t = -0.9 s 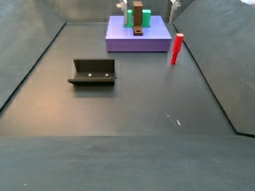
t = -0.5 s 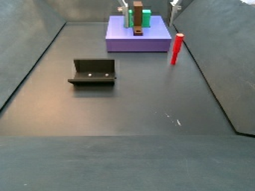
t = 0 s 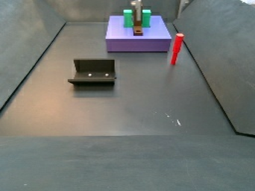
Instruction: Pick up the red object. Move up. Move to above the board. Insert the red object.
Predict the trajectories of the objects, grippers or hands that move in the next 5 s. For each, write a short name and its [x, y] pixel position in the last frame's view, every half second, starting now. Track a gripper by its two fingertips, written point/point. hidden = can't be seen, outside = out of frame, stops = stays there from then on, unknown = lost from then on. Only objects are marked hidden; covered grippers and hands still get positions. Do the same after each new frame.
red peg: [177, 49] [177, 49] [177, 49] [177, 49] [177, 49] [178, 49] [179, 49] [180, 49] [183, 38] [186, 25] [194, 2]
gripper: [139, 18]/[174, 17] [153, 16]/[186, 15] [166, 28]/[195, 27] [165, 35]/[192, 35] [164, 42]/[191, 42] [165, 44]/[191, 43] [173, 44]/[185, 44] [174, 44]/[186, 44] [174, 43]/[186, 43] [178, 29]/[191, 28] outside

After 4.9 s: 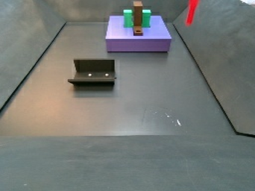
red peg: [194, 2] hidden hidden hidden [136, 0] [135, 2] [135, 6] [136, 11] [138, 15] [138, 18] [138, 21]
gripper: outside outside outside outside outside outside [128, 0]/outside [129, 5]/[140, 5] [132, 10]/[143, 9] [131, 12]/[142, 11] [131, 16]/[142, 15]

